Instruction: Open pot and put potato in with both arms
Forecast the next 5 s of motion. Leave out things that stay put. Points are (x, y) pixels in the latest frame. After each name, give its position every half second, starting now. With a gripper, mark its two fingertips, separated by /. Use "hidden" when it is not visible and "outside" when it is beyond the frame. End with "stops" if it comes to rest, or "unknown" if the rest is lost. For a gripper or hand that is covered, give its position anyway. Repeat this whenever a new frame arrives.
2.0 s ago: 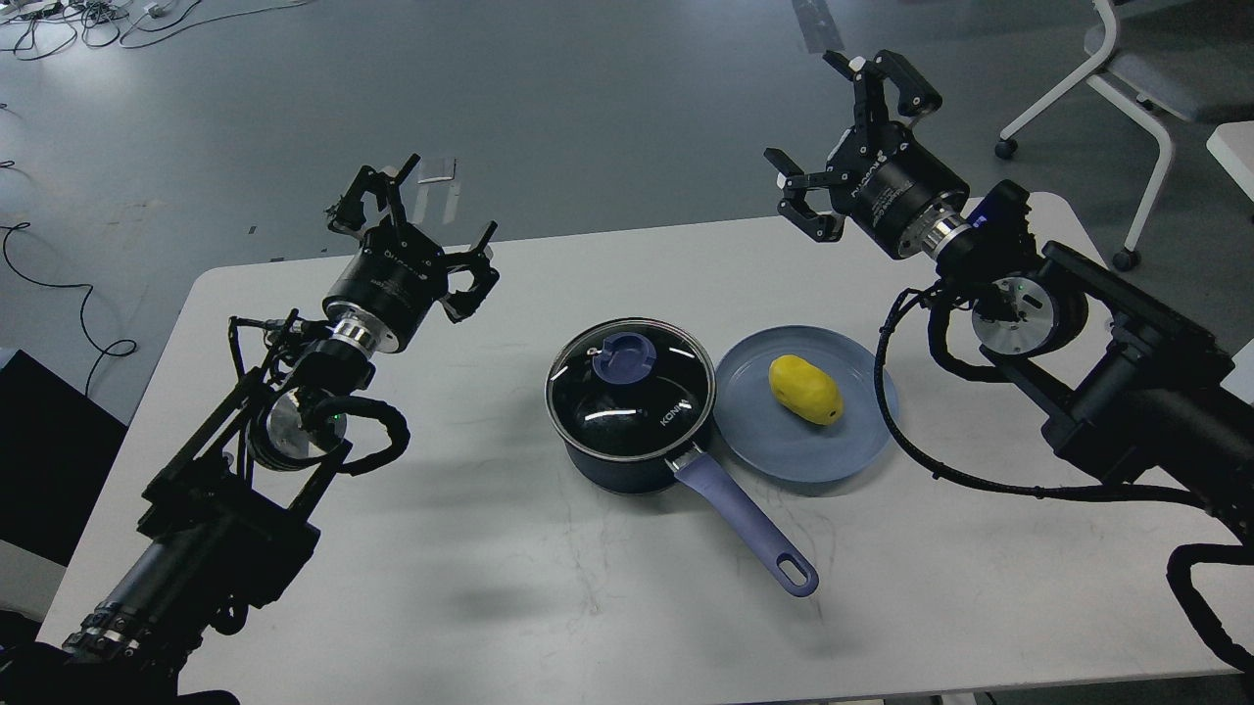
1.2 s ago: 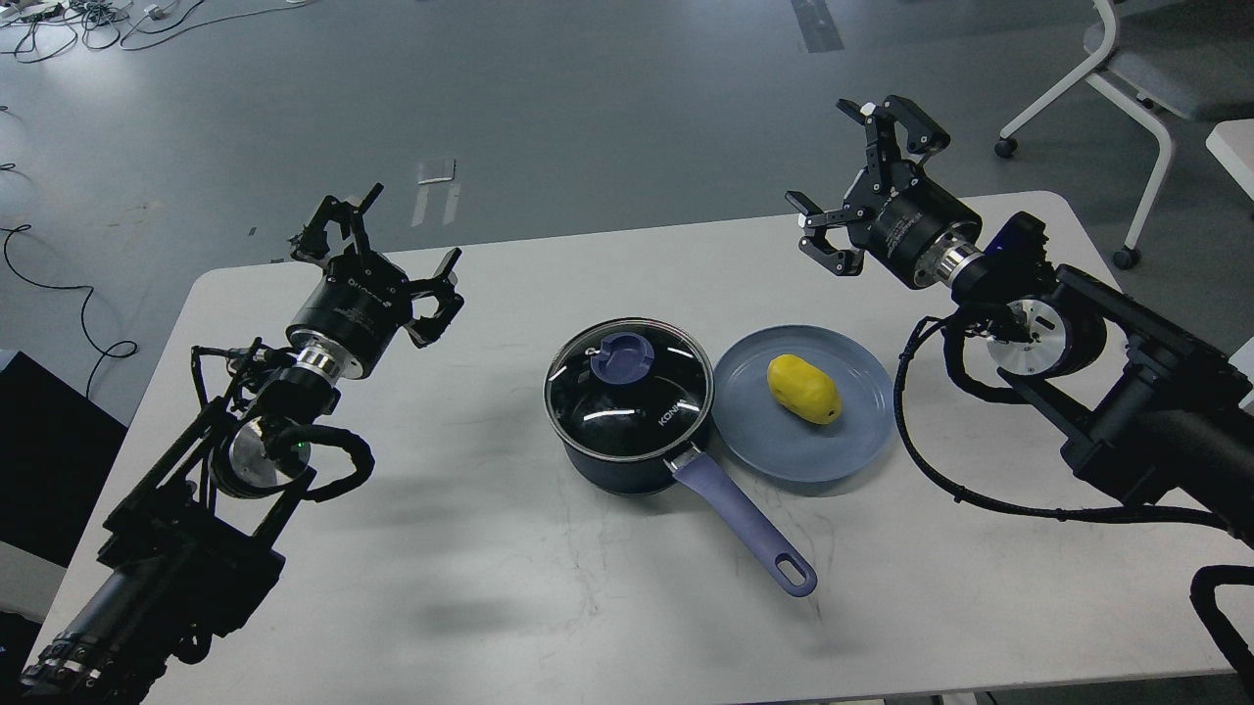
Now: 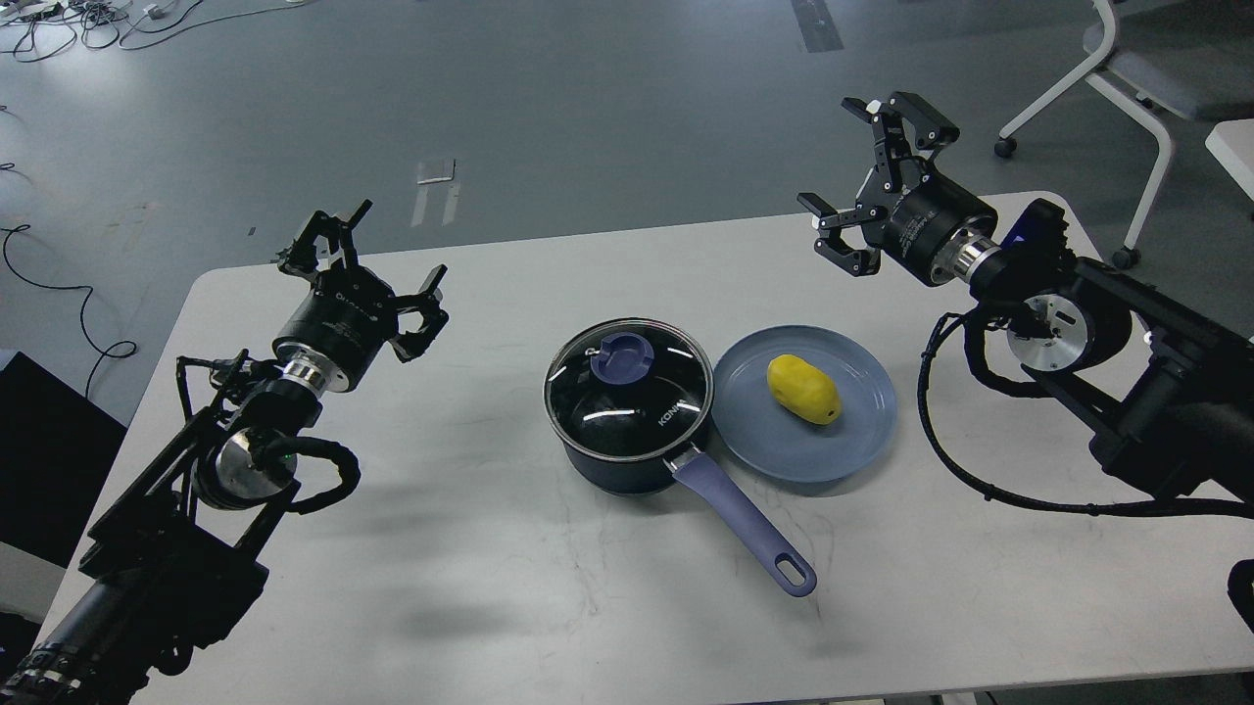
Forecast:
robot's left gripper: (357, 200)/(429, 256) (384, 77)/(398, 137) (627, 260)/(556, 214) (658, 313)/(589, 272) (662, 356)/(597, 315) (666, 363)/(602, 320) (669, 373)/(606, 329) (668, 378)/(605, 333) (662, 375)/(620, 345) (654, 367)/(628, 349) (660, 357)/(634, 337)
robot's right gripper: (852, 99)/(807, 186) (897, 85)/(846, 169) (909, 90)/(858, 173) (908, 102)/(858, 184) (906, 114)/(859, 195) (913, 115)/(866, 196) (917, 113)/(870, 194) (917, 115)/(870, 196) (919, 122)/(873, 203) stops

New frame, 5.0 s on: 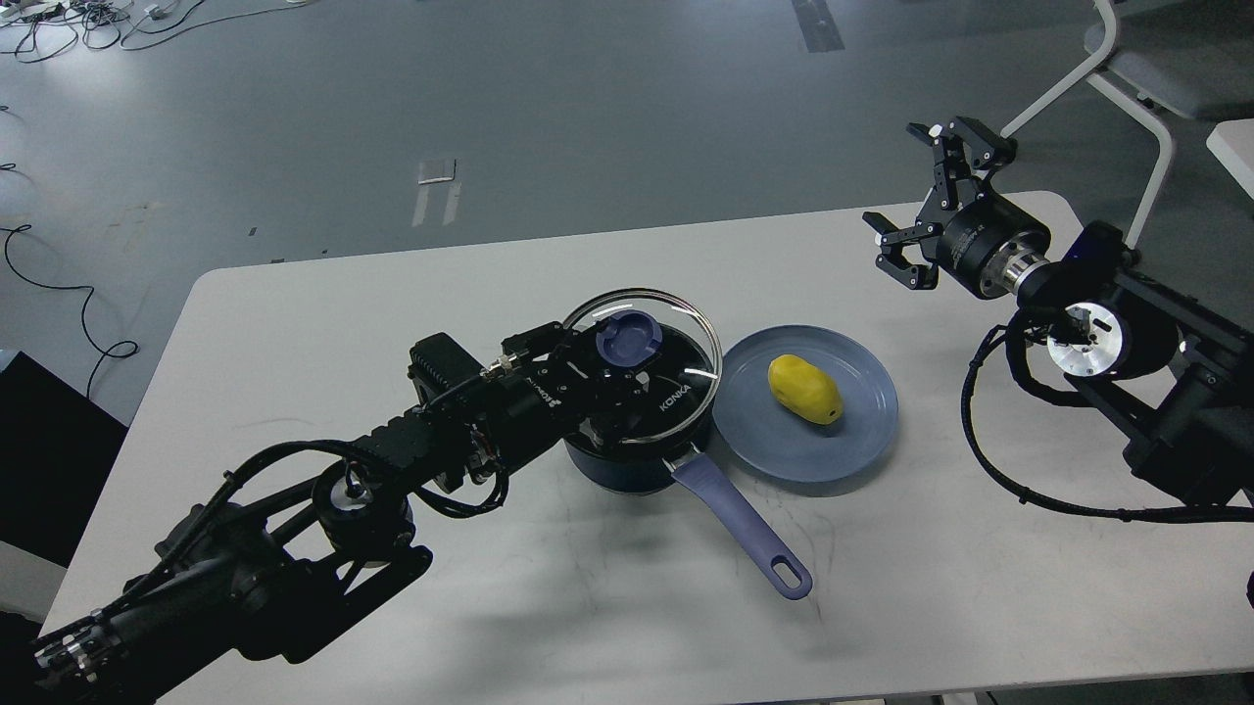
glass lid with blue knob: (637, 368) (545, 392) (454, 415) (417, 430) (426, 434) (440, 457) (423, 446) stops
robot's left gripper: (661, 354)/(635, 333) (532, 307)/(507, 286) (450, 382)/(426, 362) (430, 426)/(406, 408) (436, 435)/(407, 414) (445, 470)/(387, 427) (443, 368)/(381, 347) (369, 142)/(354, 198) (320, 126)/(367, 210) (312, 150)/(357, 231) (305, 156)/(351, 236)
robot's right gripper: (916, 125)/(872, 206) (916, 124)/(872, 205) (914, 128)/(870, 209) (906, 133)/(865, 214) (915, 133)/(874, 214) (923, 129)/(882, 210) (924, 131)/(883, 212) (880, 145)/(870, 223) (774, 307)/(823, 302) (785, 392)/(830, 374) (789, 389)/(810, 380)

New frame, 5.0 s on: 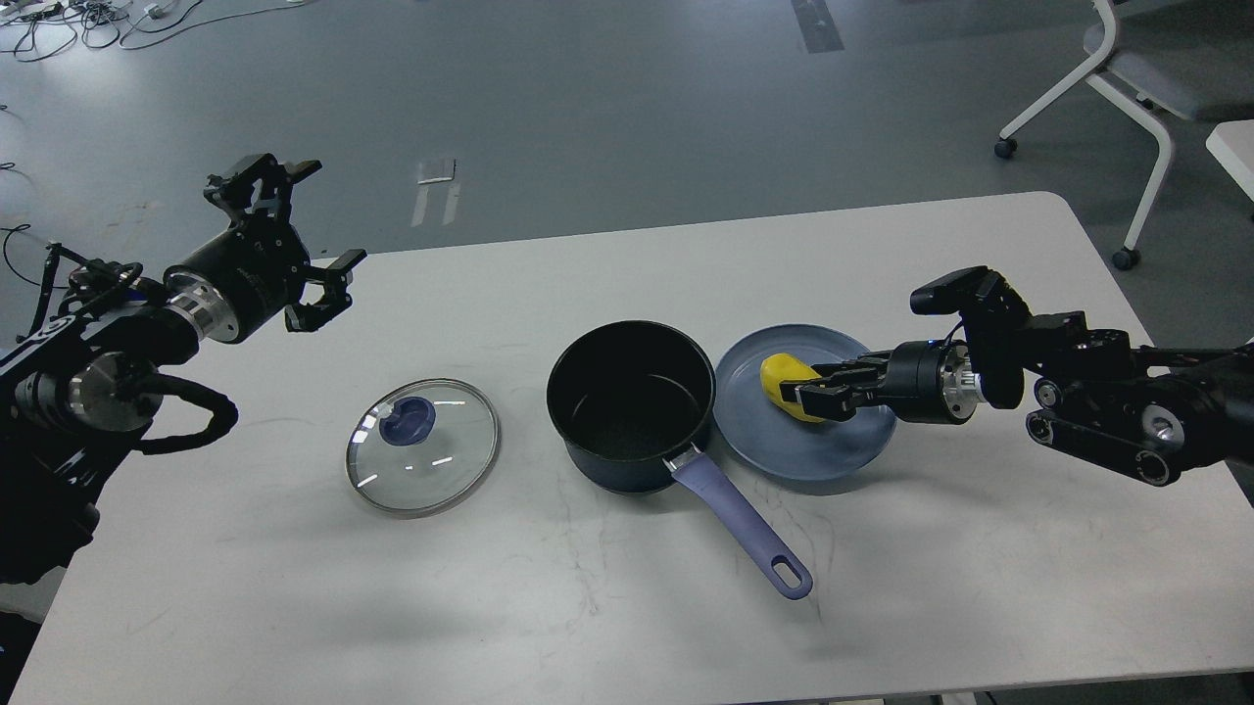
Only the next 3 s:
yellow potato: (797, 388) (770, 341) (682, 290) (620, 358) (613, 436) stops
robot's left gripper: (305, 156)/(352, 236) (304, 156)/(350, 236) (309, 151)/(351, 232) (307, 150)/(350, 231) (307, 143)/(352, 225) (327, 139)/(381, 217) unknown
robot's right gripper: (790, 389)/(809, 380) (765, 332)/(774, 326) (688, 285)/(688, 285) (617, 380)/(659, 330) (600, 369)/(647, 327) (694, 60)/(702, 150) unknown

